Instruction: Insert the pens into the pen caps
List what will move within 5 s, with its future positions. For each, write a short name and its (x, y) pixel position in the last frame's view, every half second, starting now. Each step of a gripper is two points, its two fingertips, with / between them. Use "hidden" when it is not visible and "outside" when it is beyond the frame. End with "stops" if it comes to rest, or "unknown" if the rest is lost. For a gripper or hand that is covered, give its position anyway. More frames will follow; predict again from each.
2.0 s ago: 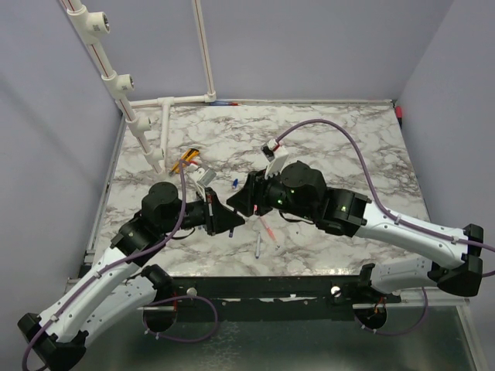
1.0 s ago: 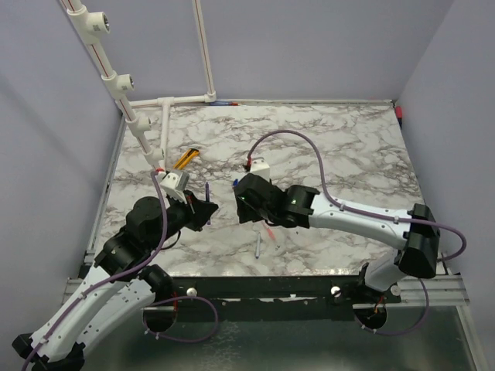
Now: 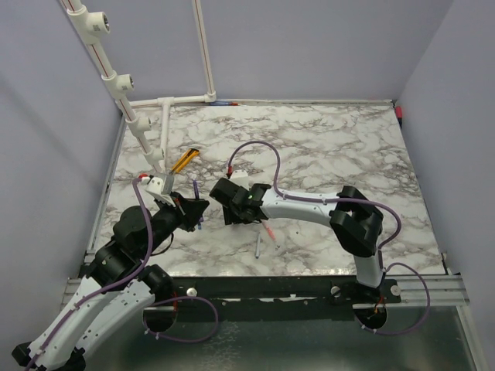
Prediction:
purple pen: (198, 201) (198, 201) (199, 200) (199, 200) (204, 202) (210, 203) (226, 210) (231, 214) stops
clear pen cap: hidden hidden hidden hidden hidden hidden hidden (235, 177) (230, 177) (225, 180) (223, 185)
robot's left gripper: (207, 200)/(207, 200) (207, 200)/(207, 200) (208, 200)/(208, 200) (208, 200)/(208, 200) (209, 200)/(210, 200) (217, 203)/(218, 203) (237, 212)/(237, 212) (241, 217)/(242, 217) stops
robot's right gripper: (230, 219)/(242, 217) (230, 215)/(240, 214) (233, 215)/(238, 215) (237, 216)/(237, 216) (240, 211)/(240, 211) (253, 204)/(253, 204) (263, 191)/(263, 191) (246, 180)/(246, 180) (231, 171)/(231, 171) (226, 175)/(226, 175) (224, 185)/(224, 185)

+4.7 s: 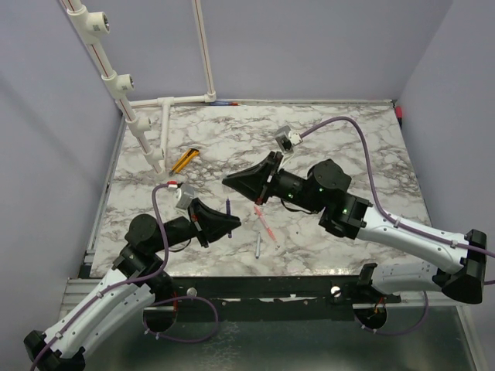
clear pen cap: (224, 182) (223, 188) (223, 190) (225, 187) (225, 188) (224, 191) (227, 193) (228, 195) stops
robot's right gripper: (225, 179)/(225, 179) (223, 187)/(223, 187) (224, 186)/(224, 186) (226, 180)/(226, 180) (225, 182)/(225, 182) (225, 188)/(225, 188) (227, 191)/(227, 191) (227, 193)/(228, 193) (229, 195)/(229, 195) (226, 204)/(228, 200) (229, 211)/(236, 201)

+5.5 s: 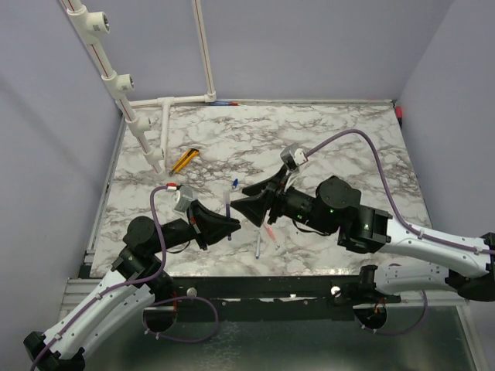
purple pen: (228, 220) (228, 220) (228, 220) (229, 222) (234, 220) (236, 217) (236, 215) (231, 218) (226, 217) (225, 212) (223, 201)
clear pen cap: (227, 199) hidden hidden hidden hidden hidden hidden hidden (226, 196) (224, 190) (221, 179)
robot's left gripper: (240, 223)/(240, 223) (240, 223)/(240, 223) (240, 223)/(240, 223) (240, 225)/(240, 225) (244, 222)/(244, 223) (246, 221)/(246, 221) (247, 218)/(247, 218) (242, 222)/(242, 222) (238, 222)/(238, 222) (236, 217)/(237, 217) (231, 204)/(231, 204)
robot's right gripper: (231, 202)/(241, 190) (215, 193)/(224, 185) (217, 194)/(220, 191) (220, 196)/(221, 196) (228, 195)/(228, 195) (231, 194)/(232, 194) (231, 192)/(231, 192) (227, 193)/(227, 192) (221, 202)/(227, 197) (239, 177)/(254, 170) (269, 190)/(288, 186)

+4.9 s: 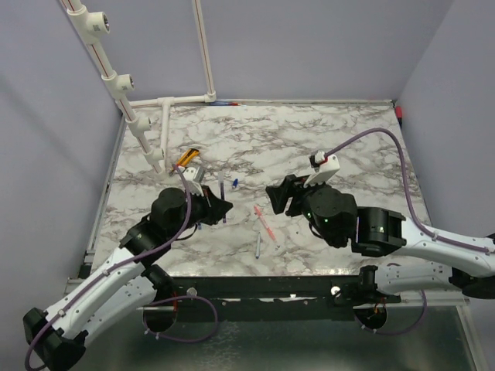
purple pen: (223, 201) (220, 206) (213, 213) (208, 216) stops
robot's left gripper: (231, 204)/(232, 204) (225, 206)/(225, 206) (218, 214)/(218, 214) (212, 218)/(212, 218) (204, 216)/(216, 216) (210, 197)/(223, 197) (210, 197)/(224, 199) (207, 198)/(223, 201) (208, 198)/(223, 200) (208, 198)/(224, 201) (213, 198)/(230, 203)
robot's right gripper: (268, 186)/(287, 183) (272, 208)/(293, 204) (271, 224)/(292, 218) (268, 230)/(289, 223) (269, 230)/(290, 223) (269, 227)/(288, 219) (259, 221)/(272, 215) (257, 214)/(267, 210) (256, 214)/(261, 212) (259, 213)/(259, 213) (264, 209)/(264, 209)

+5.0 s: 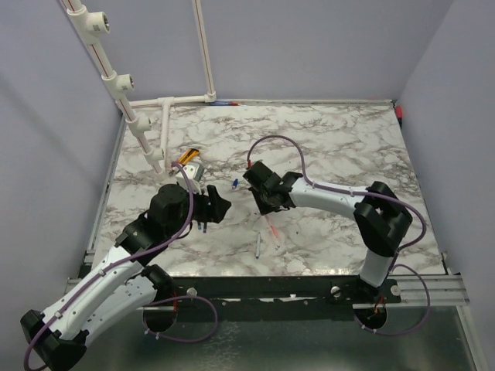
red pen: (268, 220) (267, 212) (256, 205) (245, 201) (244, 203) (244, 204) (244, 205) (240, 206) (232, 209) stops
robot's left gripper: (213, 198)/(230, 203) (233, 205)/(246, 212) (247, 209)/(254, 218) (252, 207)/(256, 215) (253, 205)/(255, 211) (254, 202)/(254, 204) (254, 203)/(254, 203) (249, 203)/(249, 203) (241, 211)/(241, 211) stops
robot's right gripper: (264, 209)/(264, 209) (263, 200)/(263, 200) (253, 190)/(253, 190) (243, 185)/(243, 185) (242, 188)/(242, 188) (241, 190)/(241, 190) (242, 189)/(242, 189) (255, 188)/(263, 183) (279, 197)/(294, 193) (292, 194)/(304, 191) (292, 190)/(302, 188)

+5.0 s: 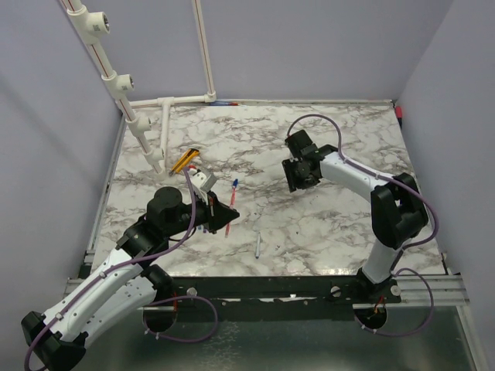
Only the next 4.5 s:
red pen: (230, 212) (230, 212) (231, 212) (231, 212) (232, 212) (234, 213) (237, 217) (239, 221) stops
robot's left gripper: (239, 213)/(239, 213) (239, 213)/(239, 213) (239, 213)/(239, 213) (240, 213)/(240, 213) (240, 213)/(240, 213) (243, 215)/(243, 215) (247, 220)/(247, 220) (248, 224)/(248, 224) stops
robot's right gripper: (292, 190)/(302, 188) (290, 191)/(298, 189) (291, 193)/(297, 192) (294, 193)/(294, 193) (295, 193)/(295, 193) (285, 182)/(285, 182) (267, 174)/(267, 174) (242, 186)/(242, 186) (236, 192)/(236, 192) (235, 192)/(235, 192)

